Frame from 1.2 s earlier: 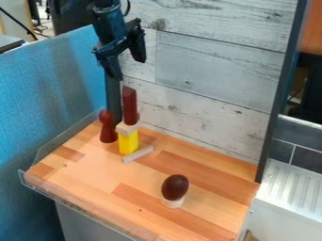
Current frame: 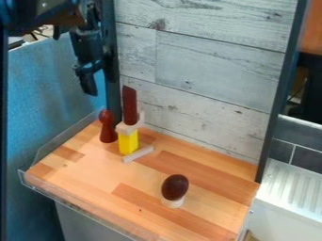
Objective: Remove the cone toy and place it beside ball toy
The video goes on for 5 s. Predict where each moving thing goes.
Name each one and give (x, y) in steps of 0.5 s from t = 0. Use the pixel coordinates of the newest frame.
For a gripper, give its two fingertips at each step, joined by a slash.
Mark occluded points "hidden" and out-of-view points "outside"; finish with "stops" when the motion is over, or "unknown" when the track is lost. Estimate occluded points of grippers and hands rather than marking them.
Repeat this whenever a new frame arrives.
red wooden cone toy: (108, 127) (108, 127) (108, 127) (108, 127) (108, 127) (108, 127) (109, 127) (110, 128) (111, 113) (109, 95) (108, 76)
black robot gripper: (94, 96)/(113, 82) (95, 101)/(115, 87) (96, 106)/(117, 91) (98, 111)/(118, 96) (99, 115)/(119, 102) (100, 118)/(118, 108) (101, 121)/(118, 115) (102, 121)/(116, 113) (103, 107)/(116, 98) (100, 89)/(114, 79) (98, 70)/(112, 60)

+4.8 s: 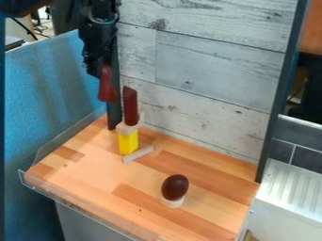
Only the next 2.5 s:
red wooden cone toy: (107, 85) (110, 64) (115, 48) (154, 69) (177, 105) (175, 135)
black robot gripper: (98, 78)/(111, 68) (100, 57)/(113, 48) (102, 39)/(116, 29) (143, 62)/(156, 50) (169, 98)/(184, 87) (169, 127)/(184, 119)

